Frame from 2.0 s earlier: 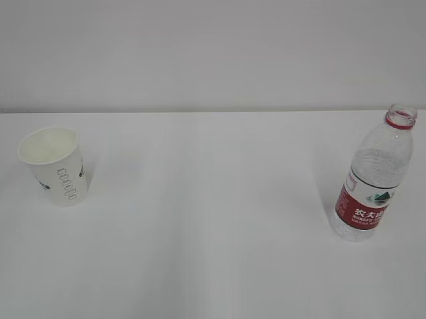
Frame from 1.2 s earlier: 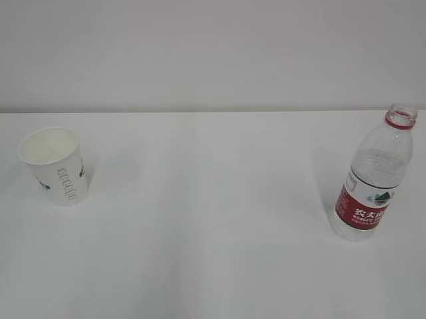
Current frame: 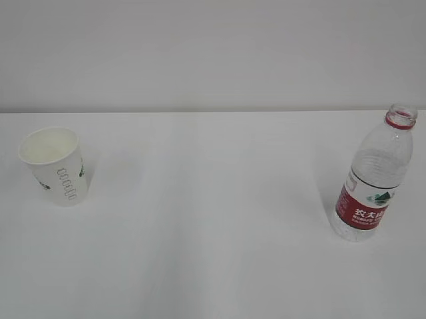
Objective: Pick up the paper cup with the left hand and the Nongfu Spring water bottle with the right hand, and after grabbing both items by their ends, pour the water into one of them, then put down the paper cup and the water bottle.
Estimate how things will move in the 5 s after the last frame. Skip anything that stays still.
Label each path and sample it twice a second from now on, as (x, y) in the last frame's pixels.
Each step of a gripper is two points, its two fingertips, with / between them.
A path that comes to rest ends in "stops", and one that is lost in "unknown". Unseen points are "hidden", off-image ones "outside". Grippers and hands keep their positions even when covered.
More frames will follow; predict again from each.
robot's right gripper: outside outside outside outside outside outside outside outside outside (417, 147)/outside (425, 160)/outside

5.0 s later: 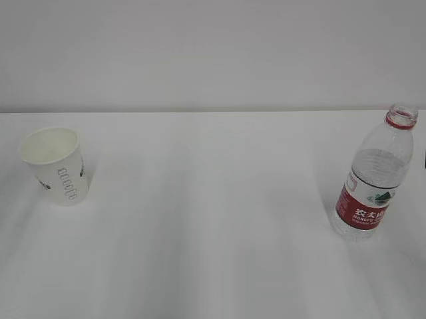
robot's left gripper: outside outside outside outside outside/(8, 149) outside/(11, 149) (1, 172)/(40, 172) outside/(24, 224) outside/(26, 227) outside/(23, 211) outside/(20, 200)
robot's right gripper: (425, 160)/outside (416, 179)/outside (399, 178)/outside (396, 179)/outside (381, 174)/(424, 164) (386, 196)/outside (385, 219)/outside (376, 232)/(416, 222) (374, 235)/(412, 225) (357, 226)/(394, 214) (368, 221)/(406, 212)

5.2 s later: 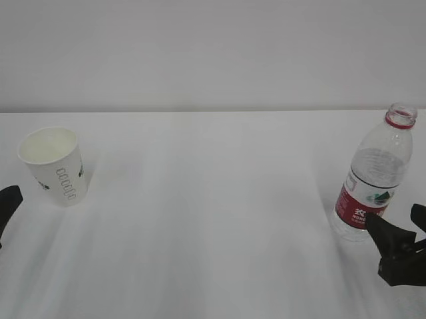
clear water bottle with red label: (373, 176) (373, 176) (373, 176) (373, 176) (373, 176) (373, 176) (372, 176) (368, 173) (358, 166) (354, 163) (354, 163)
robot's left gripper: outside/(19, 195) outside/(30, 199) (6, 217)/(47, 222) (24, 243)/(62, 249) (25, 242)/(62, 247) (27, 240)/(62, 245) stops
robot's right gripper: (368, 222)/(406, 213) (350, 229)/(386, 216) (353, 228)/(391, 214) (366, 228)/(407, 218) (355, 229)/(395, 219) (354, 211)/(394, 203) (349, 203)/(389, 195) (338, 204)/(377, 197) (328, 188)/(366, 181) (324, 189)/(361, 182) (321, 191)/(362, 184)

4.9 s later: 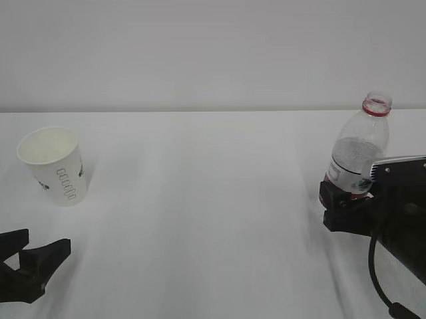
clear water bottle with red label: (354, 163) (353, 163) (352, 163) (354, 162) (360, 159) (365, 156) stops
robot's left gripper: (29, 240)/(64, 246) (31, 240)/(65, 247) (31, 240)/(65, 247) (32, 241)/(67, 248) (33, 240)/(67, 247) (46, 201)/(80, 207) (25, 196)/(66, 200) (6, 196)/(47, 197) (32, 209)/(68, 215) (27, 209)/(57, 211) (17, 202)/(57, 207)
robot's right gripper: (321, 191)/(362, 184) (314, 174)/(355, 168) (318, 171)/(351, 166) (324, 180)/(356, 174) (332, 174)/(367, 166) (329, 166)/(363, 156) stops

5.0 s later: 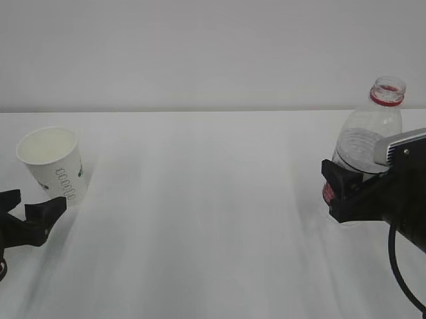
white paper cup: (55, 166) (55, 166) (58, 161) (61, 155) (60, 154) (61, 149) (61, 144) (64, 141) (68, 155) (73, 183) (84, 187)
robot's left gripper: (18, 200)/(58, 204) (27, 191)/(66, 194) (32, 171)/(70, 174) (39, 168)/(75, 171) (41, 178)/(77, 180) (48, 164)/(83, 165) (51, 155)/(84, 157) (57, 152)/(86, 155) (63, 160)/(90, 166) (71, 200)/(97, 210) (77, 190)/(101, 204)

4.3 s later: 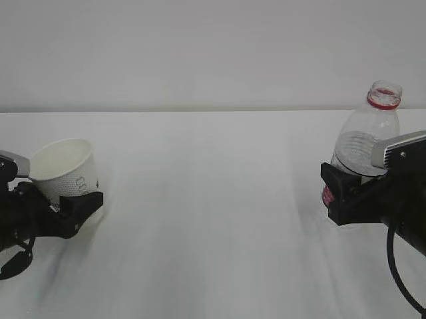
white paper cup: (69, 181) (80, 186) (91, 190) (133, 203) (185, 217) (213, 241) (218, 252) stops
clear water bottle with red label: (361, 158) (358, 159) (355, 160) (354, 161) (351, 163) (344, 166) (335, 169) (315, 163) (287, 143) (271, 129) (259, 118)
robot's left gripper: (68, 190)/(95, 197) (75, 196)/(99, 209) (90, 193)/(113, 210) (144, 207)/(163, 234) (200, 207)/(217, 245) (220, 237)/(235, 283) (220, 244)/(233, 292) (220, 245)/(233, 292) (221, 247)/(234, 295) (223, 246)/(235, 295) (225, 244)/(237, 293)
robot's right gripper: (325, 169)/(358, 159) (324, 170)/(357, 159) (319, 171)/(352, 160) (319, 172)/(351, 160) (317, 176)/(349, 164) (312, 179)/(343, 165) (303, 184)/(332, 168) (283, 182)/(310, 161) (257, 164)/(280, 138) (245, 154)/(264, 121) (235, 138)/(252, 102)

